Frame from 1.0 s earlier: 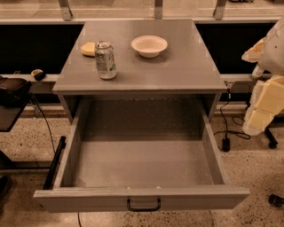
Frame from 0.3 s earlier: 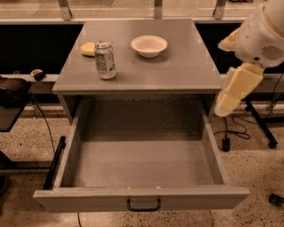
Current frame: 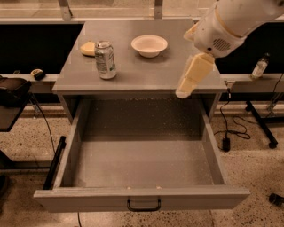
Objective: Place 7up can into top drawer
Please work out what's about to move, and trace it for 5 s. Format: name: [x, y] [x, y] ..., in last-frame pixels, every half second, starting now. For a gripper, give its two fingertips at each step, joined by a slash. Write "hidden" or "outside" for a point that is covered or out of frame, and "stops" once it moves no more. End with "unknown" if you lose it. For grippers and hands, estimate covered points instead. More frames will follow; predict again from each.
silver and green 7up can: [106, 60] [106, 60] [106, 60] [106, 60] [97, 64] [94, 70] [109, 76] [132, 100] [136, 116] [128, 134] [122, 143]
robot gripper with yellow fingers: [181, 95]/[185, 36] [141, 82]/[154, 37] [110, 74]/[134, 40] [93, 66]/[115, 40] [81, 64]/[95, 44] [80, 68]/[89, 48] [97, 76]/[106, 53] [121, 103]/[123, 80] [126, 118]/[127, 97] [118, 137]/[122, 117] [113, 148]/[117, 128]

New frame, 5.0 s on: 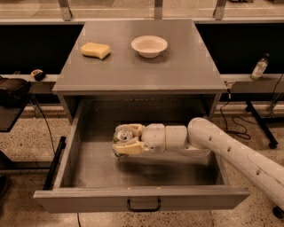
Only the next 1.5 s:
silver and green 7up can: [122, 143] [122, 145] [112, 146] [101, 146]
robot gripper with yellow fingers: [113, 148]/[117, 128] [112, 151]/[115, 130] [115, 160]/[120, 127] [118, 168]/[125, 123]

